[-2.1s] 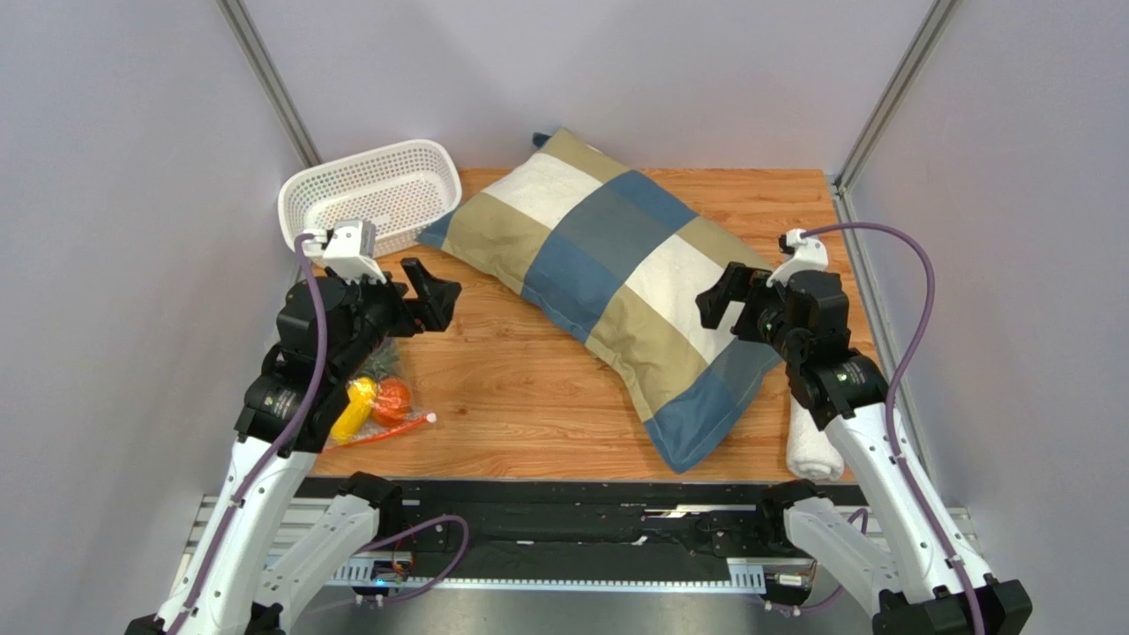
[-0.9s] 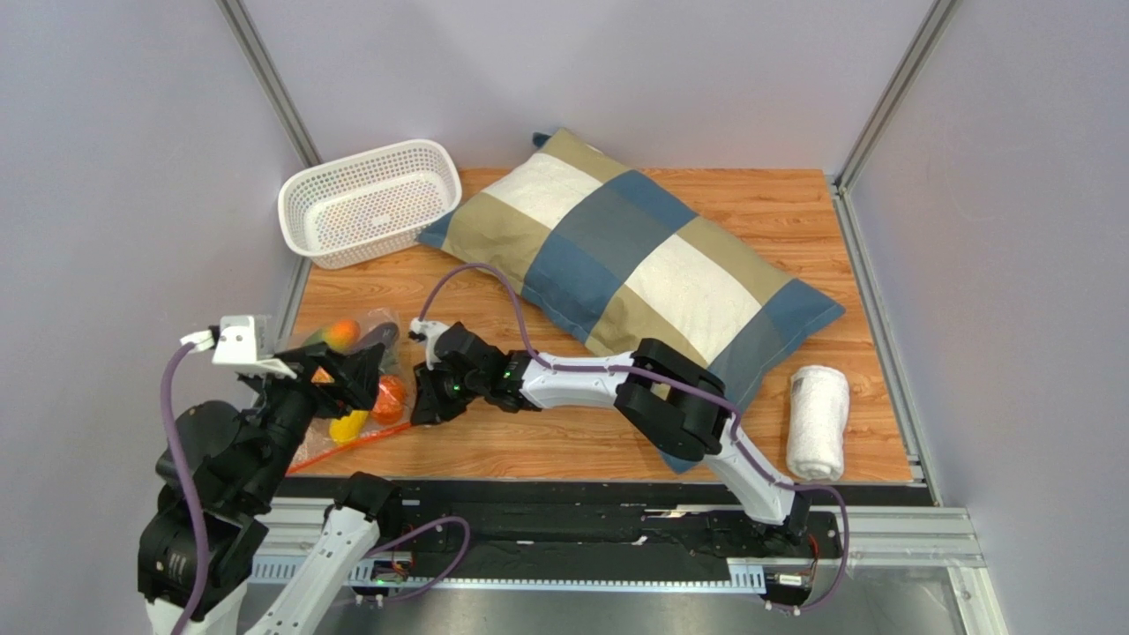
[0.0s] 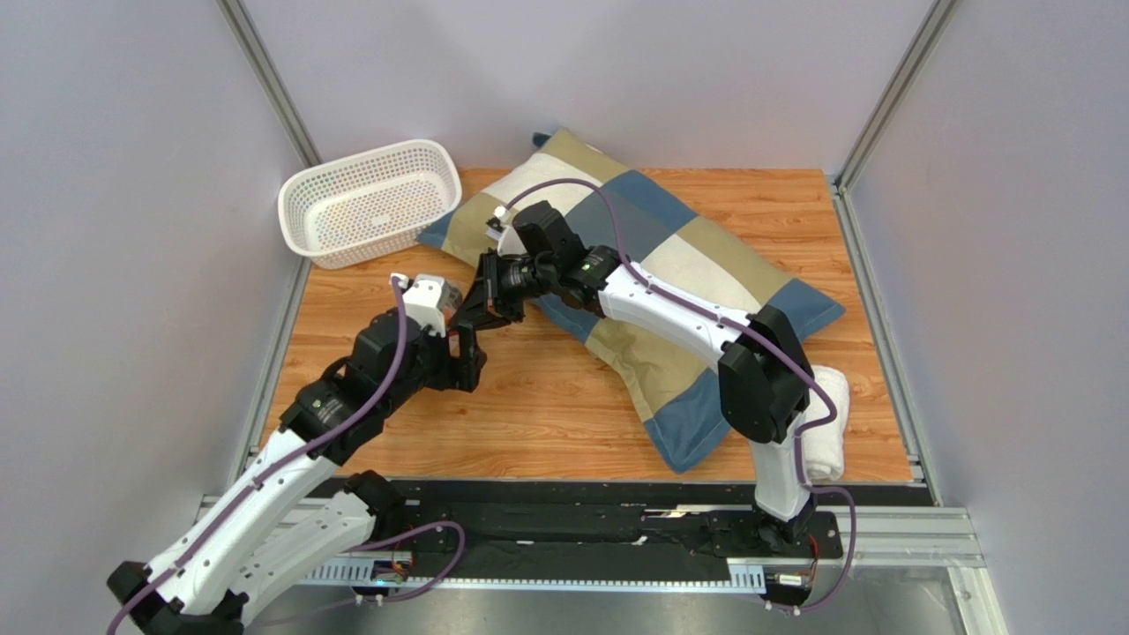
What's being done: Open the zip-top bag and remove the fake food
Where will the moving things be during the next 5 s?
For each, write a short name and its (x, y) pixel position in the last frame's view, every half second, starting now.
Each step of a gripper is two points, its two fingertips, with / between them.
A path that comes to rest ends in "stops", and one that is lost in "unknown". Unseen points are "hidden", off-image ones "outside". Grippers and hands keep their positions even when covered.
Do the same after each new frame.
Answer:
clear zip-top bag with orange zipper: (429, 346) hidden (463, 345) (486, 367) (500, 374) (520, 378) (523, 382) (512, 388) (505, 394) stops
yellow fake squash: hidden hidden hidden (422, 390) (439, 391) (467, 394) (468, 401) (456, 406) (459, 422) stops
orange fake pumpkin: hidden hidden (469, 337) (490, 347) (514, 359) (534, 366) (544, 375) (543, 377) (534, 376) stops
fake pineapple: hidden hidden hidden (483, 387) (495, 394) (506, 395) (512, 401) (513, 407) stops
purple fake eggplant: hidden hidden (502, 336) (535, 371) (547, 387) (564, 391) (571, 394) (569, 392) stops
robot's left gripper: (440, 346)/(482, 354) (415, 317)/(461, 331) (443, 325)/(443, 325) (465, 338)/(465, 338) (496, 359)/(496, 359) (489, 361)/(492, 365) (498, 351)/(506, 361) (499, 350)/(499, 350) (493, 350)/(493, 350) (489, 349)/(497, 360) (480, 336)/(494, 352)
robot's right gripper: (453, 324)/(454, 325) (453, 322)/(454, 323) (453, 301)/(469, 317) (516, 353)/(531, 328) (490, 366)/(501, 322) (506, 354)/(506, 354) (510, 361)/(510, 361) (512, 373)/(516, 344) (503, 365)/(505, 341) (491, 351)/(491, 351) (491, 355)/(491, 355)

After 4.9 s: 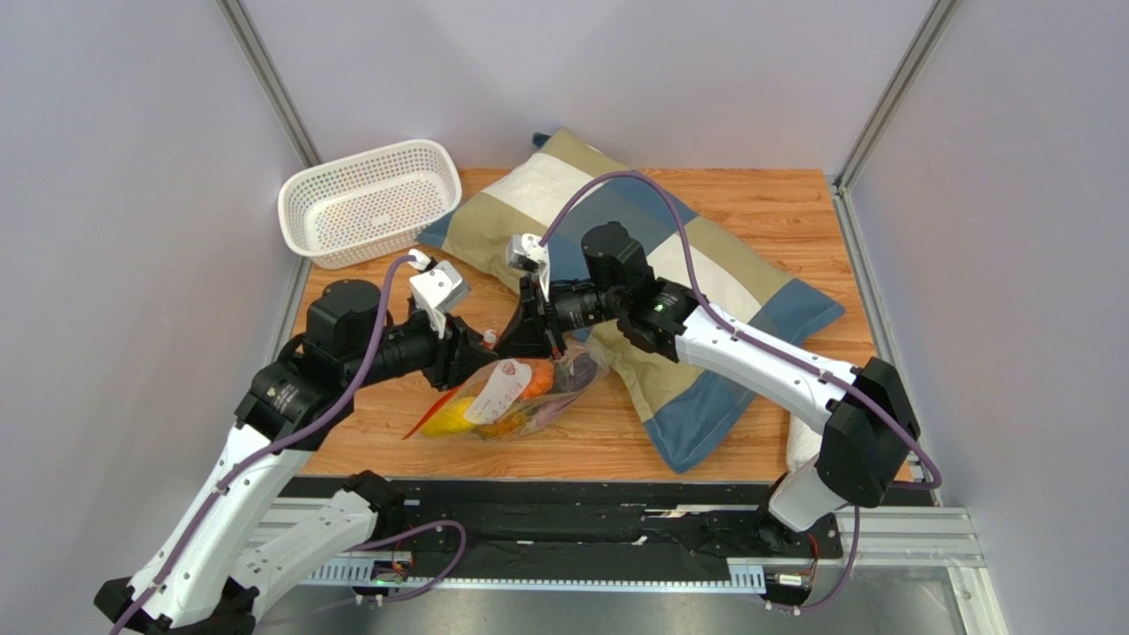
clear zip-top bag with orange zipper: (505, 393) (505, 393) (507, 385) (514, 360) (491, 368) (487, 377) (489, 382) (490, 377) (496, 376) (496, 377) (499, 386)
yellow fake squash: (455, 418) (455, 420) (460, 412) (481, 396) (479, 410) (483, 415) (488, 416) (493, 415) (496, 415) (497, 418) (494, 427)
orange fake pumpkin: (531, 376) (531, 377) (532, 367) (533, 330) (490, 339) (482, 349) (485, 352) (491, 347) (496, 349) (496, 351) (503, 361)
fake pineapple: (512, 413) (512, 413) (514, 405) (523, 379) (500, 396) (497, 403) (500, 406) stops
purple fake eggplant: (566, 385) (566, 385) (566, 376) (566, 346) hidden hidden hidden hidden hidden hidden hidden
robot's left gripper: (484, 339)/(496, 354) (484, 335)/(494, 345) (487, 339)/(487, 339) (470, 385)/(470, 385) (459, 459)/(459, 459) (453, 438)/(462, 443) (446, 365)/(473, 369) (477, 352)/(477, 352) (491, 349)/(491, 349) stops
robot's right gripper: (491, 354)/(491, 354) (492, 357)/(492, 357) (494, 337)/(494, 337) (517, 279)/(517, 279) (476, 287)/(476, 287) (465, 299)/(465, 299) (469, 307)/(469, 307) (477, 297)/(505, 294) (495, 359)/(542, 350) (488, 369)/(539, 356) (477, 329)/(526, 326)

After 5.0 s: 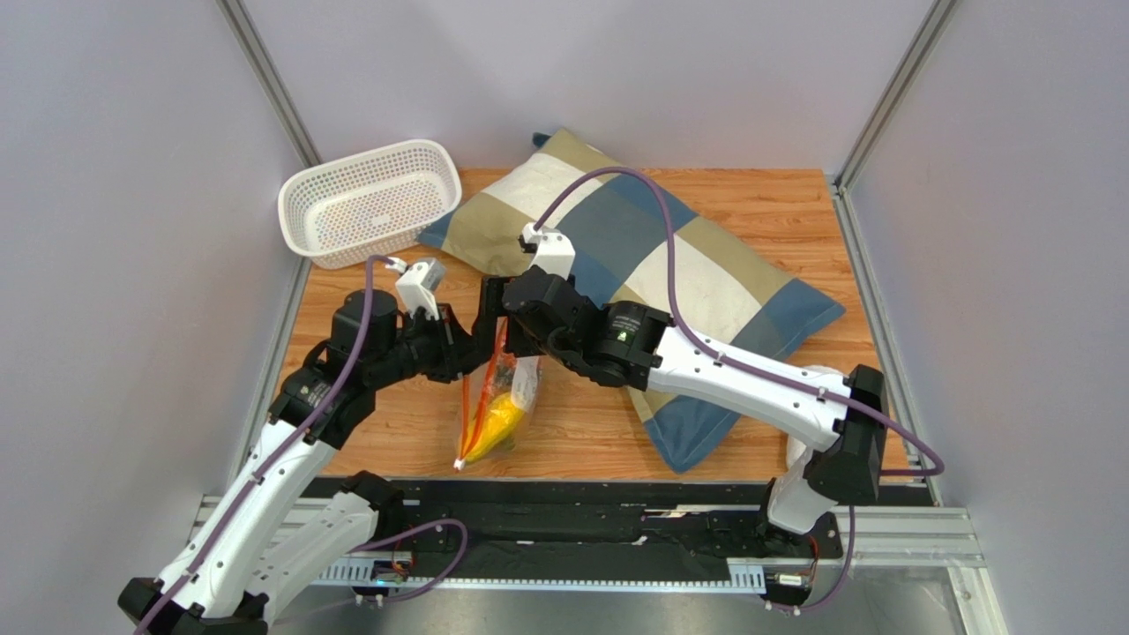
clear zip-top bag with orange zipper: (499, 386) (498, 386) (520, 378) (525, 389) (522, 396) (519, 395) (522, 395) (518, 395) (511, 394) stops
yellow fake squash: (494, 427) (494, 422) (513, 413) (526, 423) (529, 430) (523, 429) (515, 426) (488, 408) (447, 339) (412, 235) (411, 204)
orange fake pumpkin: (503, 362) (506, 351) (531, 344) (530, 353) (517, 361) (508, 363) stops
fake pineapple: (505, 411) (503, 407) (530, 400) (547, 410) (548, 412) (539, 408) (537, 406) (531, 411) (521, 415) stops
purple fake eggplant: hidden hidden hidden (573, 383) (564, 382) (555, 380) (553, 379) (549, 380) stops
robot's left gripper: (492, 352)/(492, 352) (484, 349)/(484, 349) (466, 349)/(466, 349) (468, 367)/(474, 367) (508, 377)/(510, 377) (511, 389)/(523, 395) (509, 399)/(537, 412) (486, 386)/(500, 391) (437, 332)/(451, 336) (390, 205)/(410, 195) (390, 173)/(405, 165)
robot's right gripper: (477, 330)/(526, 326) (516, 340)/(520, 339) (551, 330)/(551, 330) (535, 346)/(535, 346) (521, 344)/(521, 344) (512, 342)/(512, 342) (505, 343)/(505, 343) (513, 339)/(513, 339) (518, 338)/(518, 338) (520, 337)/(520, 337) (522, 350)/(522, 350)

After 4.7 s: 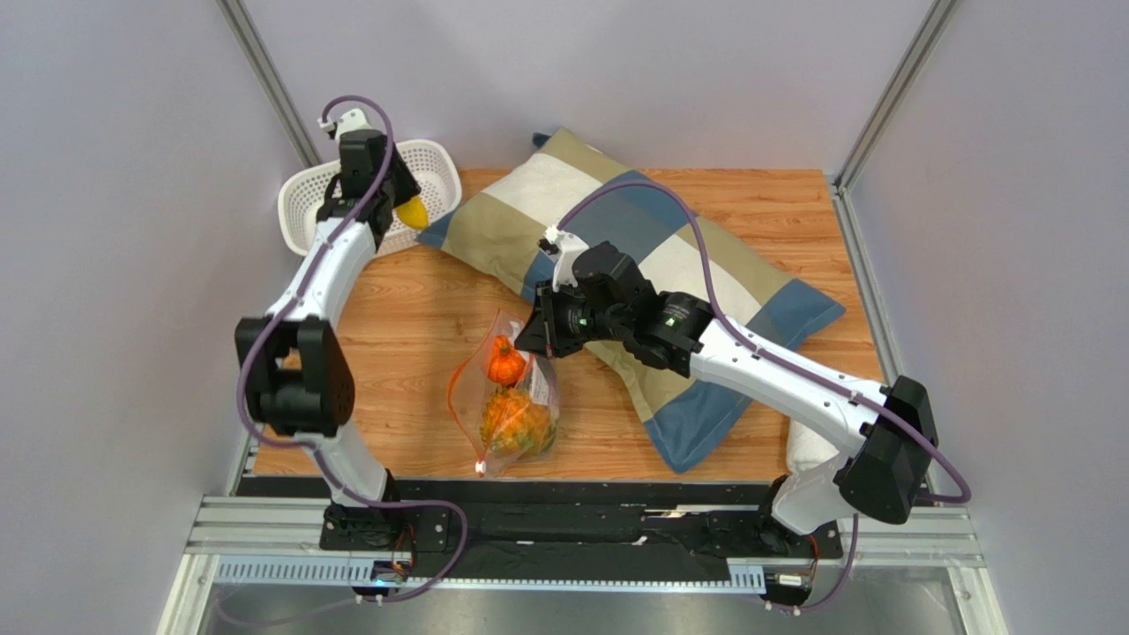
purple fake eggplant: (545, 386) (545, 388) (546, 391) (545, 394) (545, 395) (547, 394) (548, 393) (555, 397) (559, 404) stops
robot's left gripper: (389, 187)/(406, 178) (404, 179)/(418, 171) (398, 196)/(429, 180) (431, 294)/(446, 296) (488, 382)/(499, 385) (494, 389)/(503, 393) (512, 378)/(518, 382) (491, 358)/(516, 361) (496, 353)/(509, 354) (506, 344)/(519, 345) (514, 338)/(530, 341)

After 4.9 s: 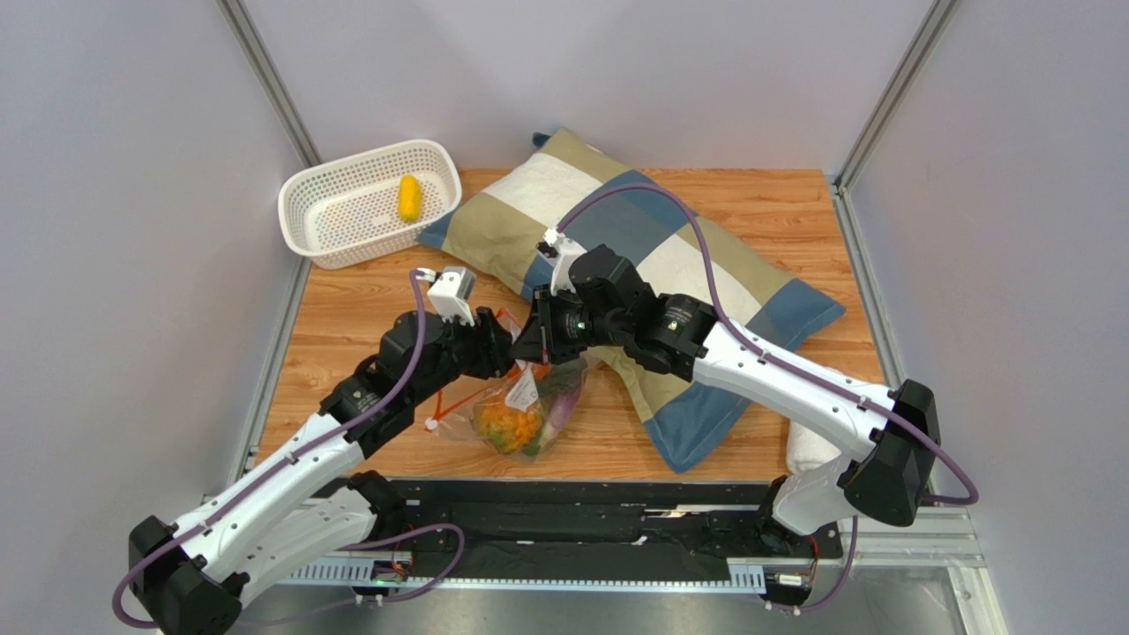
clear zip-top bag with orange zipper: (512, 395) (510, 398) (508, 399) (511, 396) (519, 394) (520, 396) (521, 404) (540, 413) (551, 415) (550, 414) (544, 407)
orange fake pumpkin: (513, 365) (512, 364) (507, 367) (493, 376) (475, 345) (445, 252) (396, 184) (370, 181) (379, 205) (386, 220) (386, 220)
fake pineapple: (513, 416) (509, 421) (510, 424) (518, 420) (521, 411) (522, 410) (523, 415) (545, 418) stops
purple fake eggplant: (561, 406) (557, 409) (553, 408) (553, 398) (555, 392) (556, 393) (558, 400) (575, 404) (585, 402) (583, 401) (576, 393)
robot's left gripper: (509, 338)/(527, 340) (517, 338)/(524, 339) (503, 336)/(503, 336) (491, 359)/(491, 359) (465, 328)/(465, 328) (428, 209)/(428, 209) (380, 158)/(380, 158) (354, 158)/(354, 158) (364, 191)/(364, 191) (358, 221)/(373, 210) (427, 280)/(438, 273)
robot's right gripper: (512, 352)/(512, 352) (511, 354)/(511, 354) (519, 353)/(519, 353) (527, 348)/(527, 348) (541, 346)/(541, 346) (546, 350)/(546, 350) (541, 359)/(541, 359) (552, 362)/(552, 362) (554, 360)/(554, 360) (554, 359)/(554, 359) (537, 354)/(537, 354)

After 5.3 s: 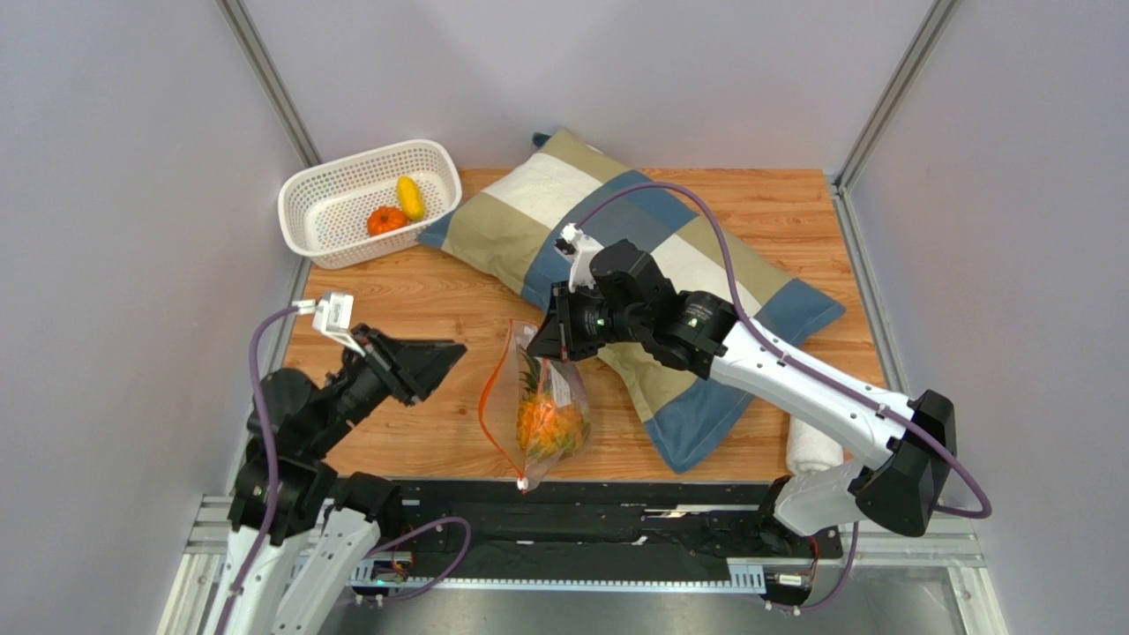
clear zip-top bag with orange zipper: (538, 404) (517, 393) (492, 387) (483, 369) (488, 368) (505, 375) (518, 387) (530, 390) (515, 390) (501, 378) (496, 370)
fake pineapple: (545, 413) (521, 402) (500, 400) (494, 384) (500, 385) (513, 394) (524, 408) (535, 411) (521, 408) (511, 398) (508, 392)
purple fake eggplant: (571, 390) (547, 381) (527, 376) (520, 363) (534, 360) (548, 369) (558, 379) (568, 378) (558, 379) (542, 364) (534, 355)
green and orange fake mango: hidden hidden hidden (520, 383) (530, 398) (547, 412) (565, 423) (579, 422) (560, 427) (548, 417) (545, 409)
robot's left gripper: (454, 340)/(463, 342) (465, 380)/(471, 382) (457, 375)/(464, 377) (473, 363)/(482, 363) (467, 362)/(494, 359) (479, 382)/(511, 376) (491, 409)/(523, 401) (514, 410)/(534, 405) (491, 394)/(513, 398) (478, 389)/(501, 389) (475, 385)/(498, 379)
robot's right gripper: (529, 350)/(529, 350) (515, 340)/(515, 340) (483, 332)/(483, 332) (465, 313)/(465, 313) (472, 320)/(472, 320) (477, 326)/(477, 326) (469, 335)/(469, 335) (478, 341)/(478, 341) (500, 340)/(500, 340) (496, 349)/(519, 339) (568, 427)/(606, 406)

